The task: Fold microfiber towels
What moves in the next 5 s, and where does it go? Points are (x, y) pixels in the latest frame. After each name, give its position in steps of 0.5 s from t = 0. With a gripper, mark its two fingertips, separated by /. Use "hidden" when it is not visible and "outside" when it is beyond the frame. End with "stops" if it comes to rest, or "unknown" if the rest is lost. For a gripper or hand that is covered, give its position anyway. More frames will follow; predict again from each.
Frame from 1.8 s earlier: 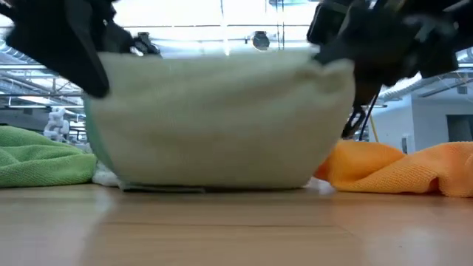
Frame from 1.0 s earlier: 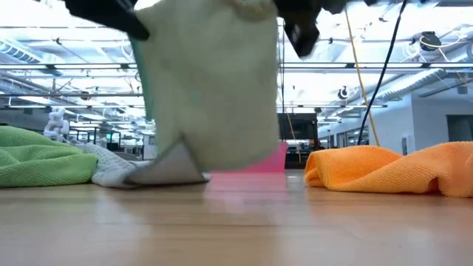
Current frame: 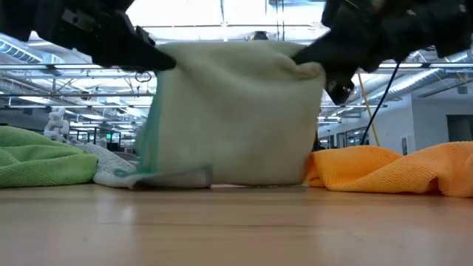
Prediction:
cream towel with green trim: (233, 115) (239, 118) (243, 121) (249, 123) (258, 120) (262, 127) (257, 125) (255, 151) (255, 155) (242, 165) (234, 165)
robot's left gripper: (176, 66)/(173, 65) (183, 81)/(175, 72) (185, 75)/(174, 55) (221, 75)/(220, 69) (206, 79)/(203, 63) (210, 114)/(215, 91) (220, 104)/(220, 102) (204, 150)/(204, 150) (207, 158)/(208, 158) (202, 165)/(203, 164) (184, 128)/(185, 119)
robot's right gripper: (294, 64)/(293, 67) (313, 78)/(312, 81) (311, 78)/(311, 81) (316, 75)/(316, 78) (337, 66)/(336, 70) (332, 72)/(331, 76) (336, 74)/(335, 78) (307, 92)/(306, 100) (308, 67)/(303, 74) (271, 140)/(271, 140) (270, 179)/(270, 179)

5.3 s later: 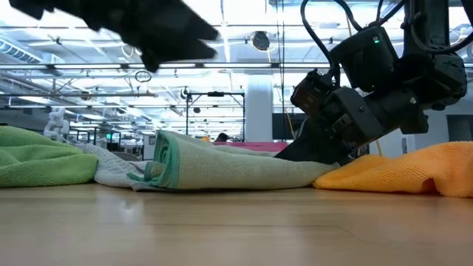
cream towel with green trim: (233, 165) (233, 171) (236, 169) (230, 166) (225, 166) (224, 165) (222, 164) (224, 145) (226, 122) (229, 104) (231, 95)
robot's left gripper: (217, 62)/(219, 46) (203, 182)/(208, 185) (202, 184)/(206, 187) (207, 138)/(209, 138) (165, 107)/(142, 113) (187, 144)/(171, 185) (184, 187)/(179, 196) (183, 135)/(182, 136) (203, 86)/(202, 87) (215, 82)/(215, 83) (214, 74)/(214, 75)
robot's right gripper: (270, 179)/(270, 179) (270, 179)/(270, 179) (269, 119)/(268, 123) (268, 160)/(268, 160) (268, 180)/(268, 180) (269, 182)/(269, 182) (267, 178)/(267, 178) (273, 120)/(274, 124) (274, 80)/(276, 83) (267, 66)/(271, 66) (239, 82)/(248, 78)

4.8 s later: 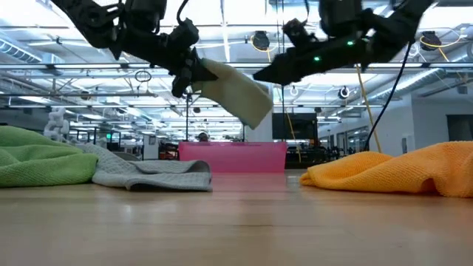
cream towel with green trim: (234, 92) (228, 100) (231, 120) (231, 128) (231, 135) (231, 139) (232, 141) (232, 142) (234, 138) (236, 132) (234, 128)
robot's left gripper: (216, 75)/(216, 76) (212, 87)/(212, 88) (216, 111)/(216, 112) (213, 129)/(212, 130) (210, 136)/(209, 138) (207, 136)/(206, 142) (199, 115)/(199, 124) (212, 91)/(214, 91) (216, 123)/(219, 124) (212, 109)/(218, 110) (224, 102)/(235, 106)
robot's right gripper: (252, 77)/(257, 75) (236, 102)/(243, 96) (247, 120)/(247, 119) (248, 131)/(248, 130) (249, 137)/(248, 136) (250, 144)/(250, 142) (252, 145)/(251, 143) (250, 144)/(249, 142) (245, 134)/(245, 133) (244, 115)/(245, 114) (244, 107)/(244, 106)

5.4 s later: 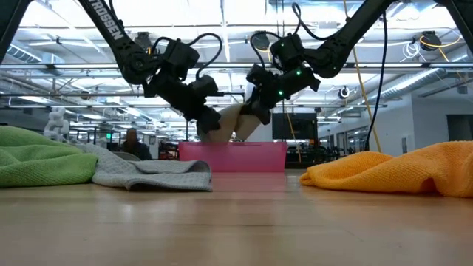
cream towel with green trim: (230, 126) (234, 134) (233, 140) (231, 143) (229, 146) (226, 150) (224, 152) (224, 154) stops
pink plastic bin: (233, 157) (233, 157) (234, 157) (229, 157) (227, 157) (225, 157) (224, 157) stops
robot's left gripper: (214, 122)/(218, 126) (213, 132)/(213, 133) (211, 142)/(211, 143) (209, 144)/(209, 145) (209, 144)/(209, 146) (209, 143)/(208, 147) (210, 128)/(209, 135) (215, 110)/(218, 110) (212, 155)/(212, 155) (210, 133)/(210, 134) (192, 112)/(192, 112)
robot's right gripper: (240, 112)/(240, 111) (247, 129)/(247, 128) (249, 138)/(249, 136) (249, 136)/(248, 132) (237, 104)/(237, 106) (239, 136)/(239, 136) (241, 152)/(241, 152) (241, 151)/(241, 151) (253, 122)/(253, 122) (280, 110)/(280, 110) (254, 110)/(254, 110)

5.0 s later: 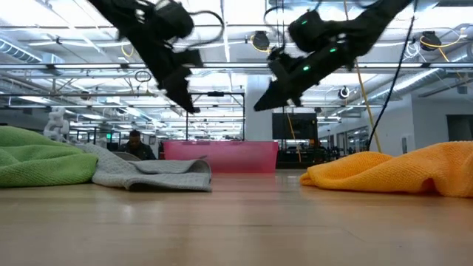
gray waffle towel: (146, 171) (146, 171) (146, 171) (146, 171) (146, 171) (146, 171) (148, 173) (149, 172) (150, 172) (154, 172) (157, 172)
robot's left gripper: (192, 112)/(192, 112) (172, 100)/(172, 100) (170, 105)/(170, 105) (170, 103)/(171, 103) (168, 102)/(168, 101) (157, 151)/(151, 159) (162, 167)/(156, 179) (162, 169)/(158, 179) (166, 154)/(163, 161) (165, 162)/(163, 171) (171, 175)/(170, 176)
robot's right gripper: (254, 110)/(254, 110) (237, 138)/(237, 138) (244, 164)/(244, 164) (243, 126)/(243, 126) (249, 99)/(249, 99) (276, 126)/(276, 126) (279, 120)/(279, 120) (267, 129)/(267, 129) (266, 132)/(266, 132) (262, 125)/(262, 125) (261, 124)/(261, 124)

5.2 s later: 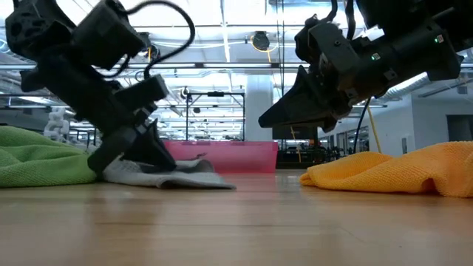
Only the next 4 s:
gray waffle towel: (159, 172) (168, 157) (172, 143) (173, 138) (176, 133) (195, 126) (214, 118) (273, 122) (275, 123)
robot's left gripper: (175, 166)/(175, 166) (189, 106)/(188, 106) (178, 67)/(178, 67) (181, 56)/(180, 56) (170, 73)/(164, 74) (151, 118)/(147, 123) (163, 32)/(158, 27) (161, 74)/(149, 71) (140, 126)/(125, 122)
robot's right gripper: (261, 123)/(261, 123) (256, 132)/(257, 134) (197, 78)/(211, 81) (186, 80)/(194, 81) (201, 71)/(201, 71) (228, 33)/(228, 33) (269, 11)/(269, 11) outside outside

